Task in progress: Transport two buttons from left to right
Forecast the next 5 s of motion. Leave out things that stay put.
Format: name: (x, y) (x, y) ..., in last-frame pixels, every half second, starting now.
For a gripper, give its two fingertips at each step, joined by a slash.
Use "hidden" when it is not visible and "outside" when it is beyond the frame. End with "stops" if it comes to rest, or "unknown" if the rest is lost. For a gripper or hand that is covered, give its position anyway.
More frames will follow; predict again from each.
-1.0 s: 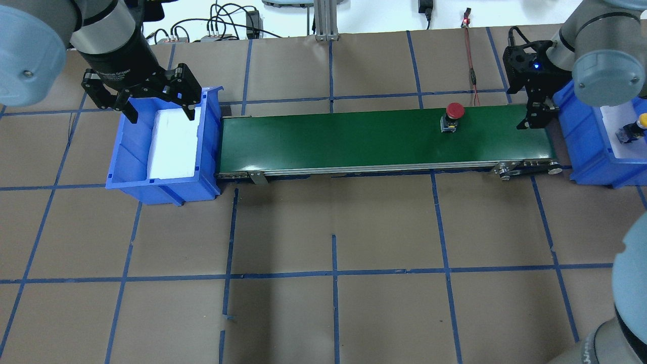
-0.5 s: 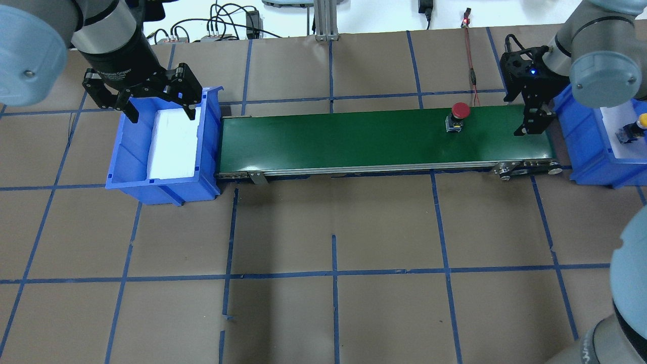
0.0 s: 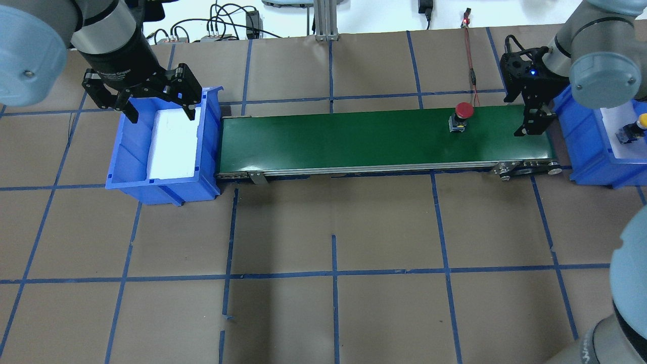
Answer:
red push button: (460, 117) (468, 117) (476, 116) (482, 116) (488, 115) (493, 114) (496, 112) (500, 107) (543, 83) (596, 94) (619, 110)
robot's right gripper: (518, 134)/(509, 103) (518, 134)/(509, 102) (517, 131)/(508, 99) (510, 131)/(501, 99) (503, 132)/(494, 101) (503, 130)/(495, 99) (505, 121)/(501, 107) (510, 114)/(506, 101) (583, 85)/(578, 70) outside/(644, 84) (624, 121)/(620, 108)

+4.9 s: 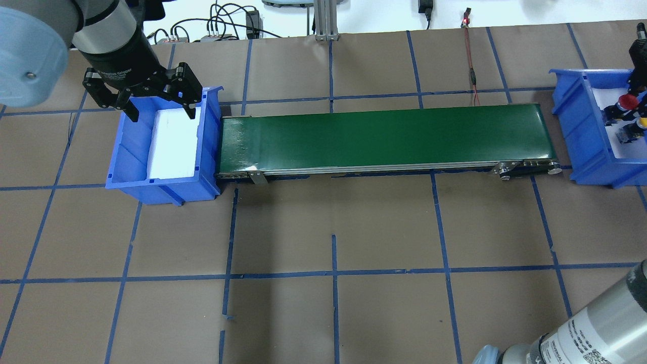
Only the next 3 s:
red push button: (621, 108) (615, 116) stops
robot's right gripper: (628, 118)/(624, 105) (618, 128)/(612, 115) (639, 120)/(625, 89) (632, 95)/(624, 61) (545, 86)/(565, 55) (440, 108)/(481, 84) (419, 96)/(469, 82)

